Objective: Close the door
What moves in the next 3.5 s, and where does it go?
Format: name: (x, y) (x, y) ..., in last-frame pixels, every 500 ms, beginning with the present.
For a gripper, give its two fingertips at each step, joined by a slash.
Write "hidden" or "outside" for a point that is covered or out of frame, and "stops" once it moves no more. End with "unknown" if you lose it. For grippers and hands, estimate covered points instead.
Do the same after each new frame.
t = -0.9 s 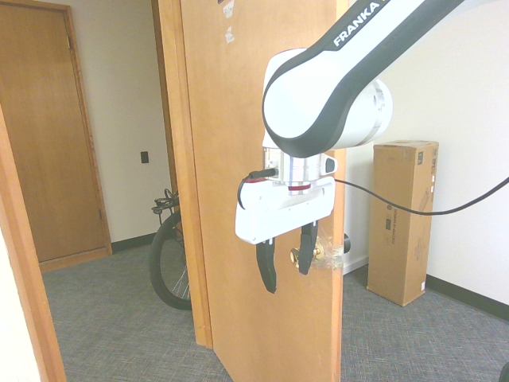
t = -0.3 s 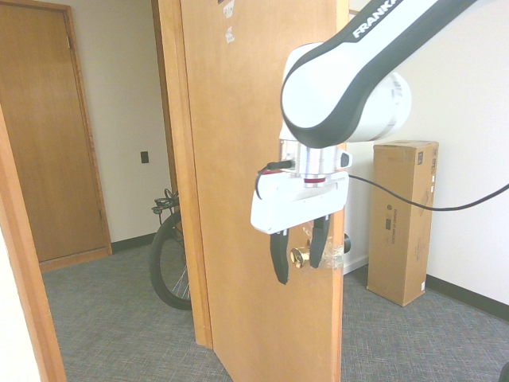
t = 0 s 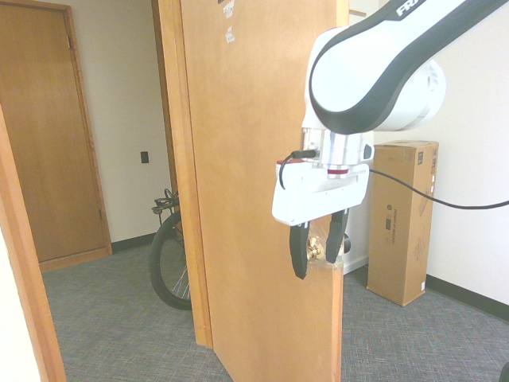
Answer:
wooden door with brass knob: (269, 186) (269, 186) (269, 186) (269, 186) (269, 186) (268, 186) (228, 188) (139, 194)
robot gripper: (301, 279)/(331, 263) (306, 255)/(336, 246) (337, 246)/(365, 240) (387, 239)/(415, 237) (376, 218)/(403, 220) (348, 195)/(373, 207) (252, 195)/(278, 211) (46, 228)/(96, 235)

